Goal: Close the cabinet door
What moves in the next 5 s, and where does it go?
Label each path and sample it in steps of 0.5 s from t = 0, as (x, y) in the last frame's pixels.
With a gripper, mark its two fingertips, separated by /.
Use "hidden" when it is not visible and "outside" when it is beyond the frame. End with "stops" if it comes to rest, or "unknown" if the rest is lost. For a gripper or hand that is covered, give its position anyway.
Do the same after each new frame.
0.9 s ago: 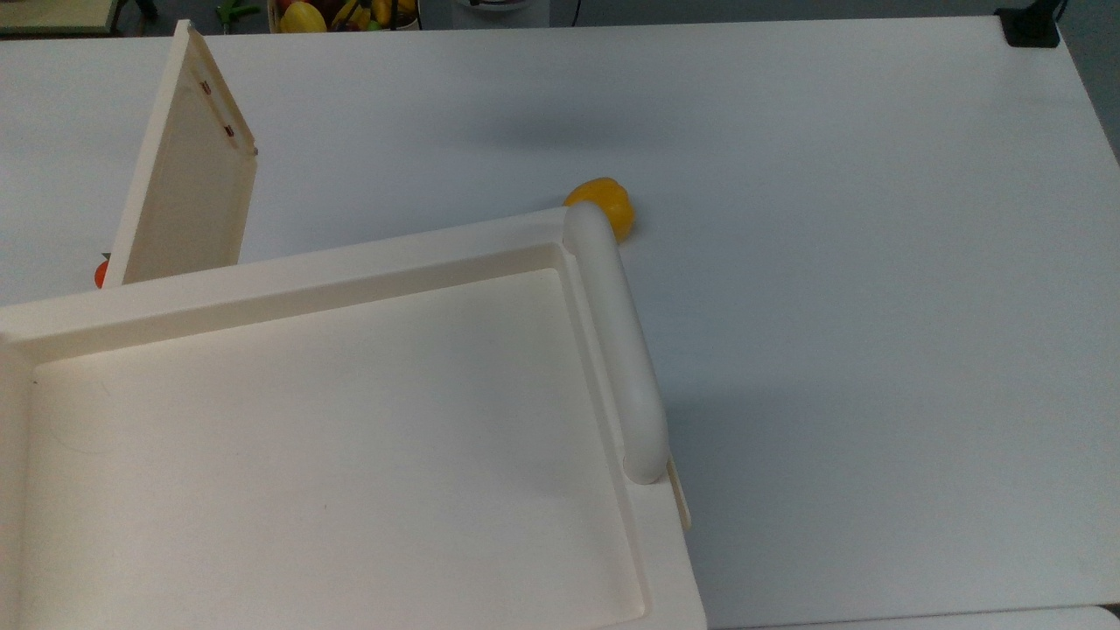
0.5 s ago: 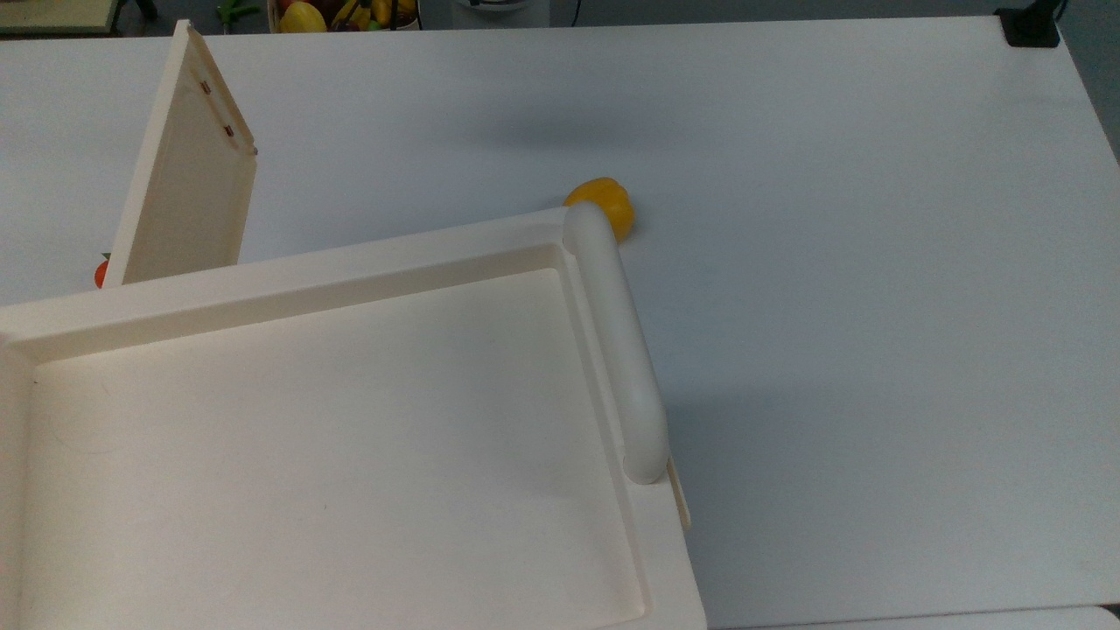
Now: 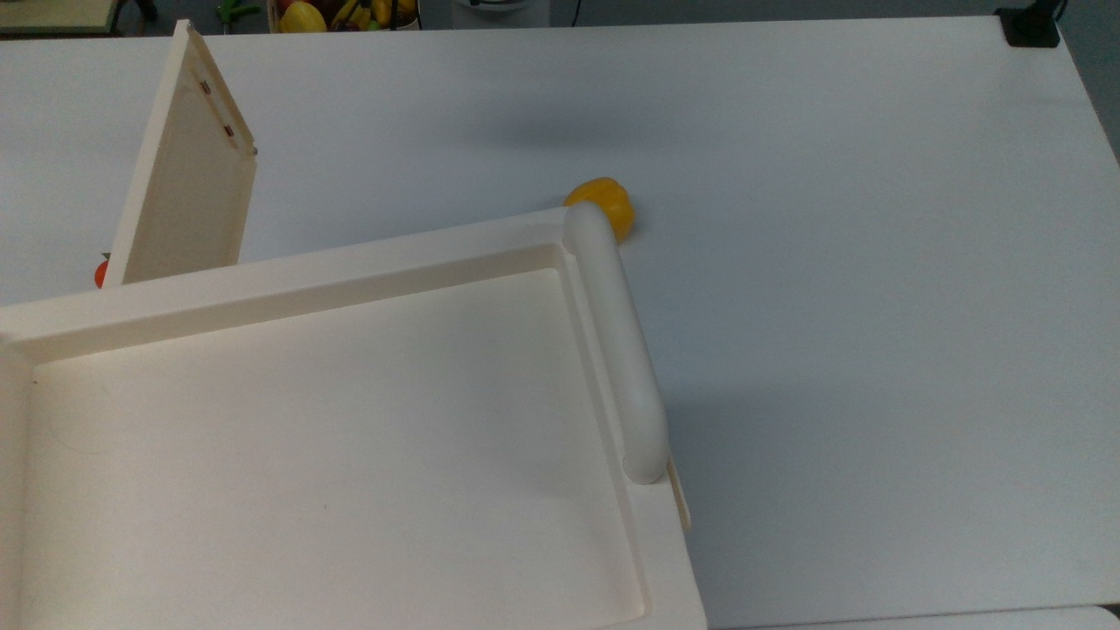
cream cabinet door: (187, 217) (187, 217) (187, 217) (187, 217) (187, 217) (205, 220) (238, 230) (306, 274) hidden hidden hidden
gripper: (383, 13)/(484, 10) (409, 25)/(448, 24) (376, 20)/(377, 20) (202, 9)/(203, 9) (90, 103)/(91, 103) (150, 147)/(151, 147) (234, 181)/(234, 181) (327, 240)/(328, 239) (396, 295)/(397, 295) (417, 342)/(418, 342) (415, 341)/(416, 341)

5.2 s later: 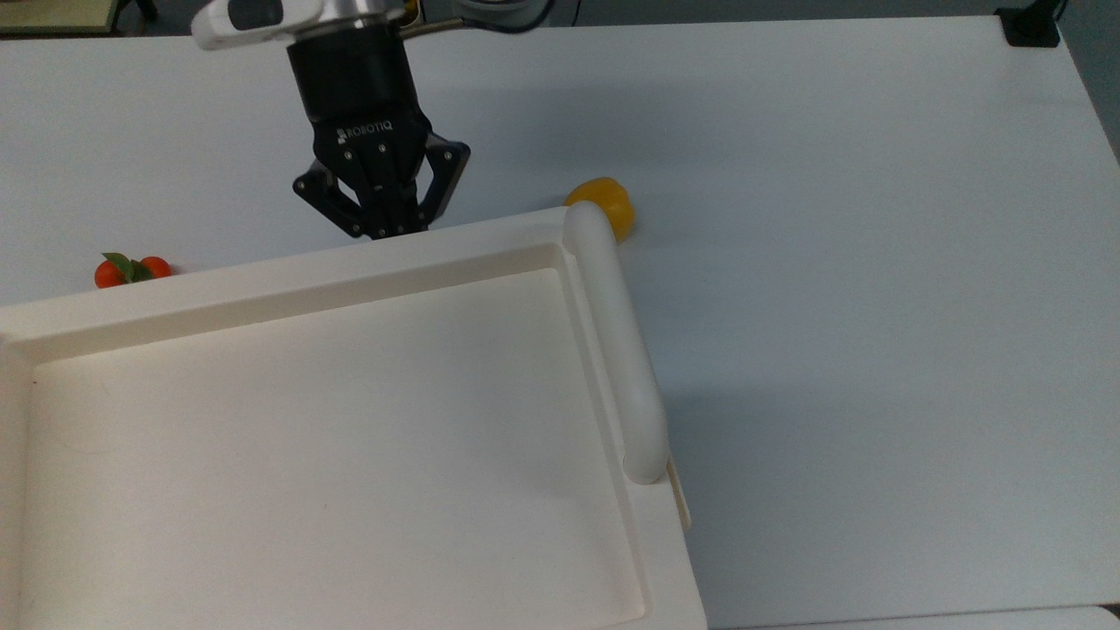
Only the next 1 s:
gripper: (411, 294)/(412, 294) (386, 83)/(419, 79) outside

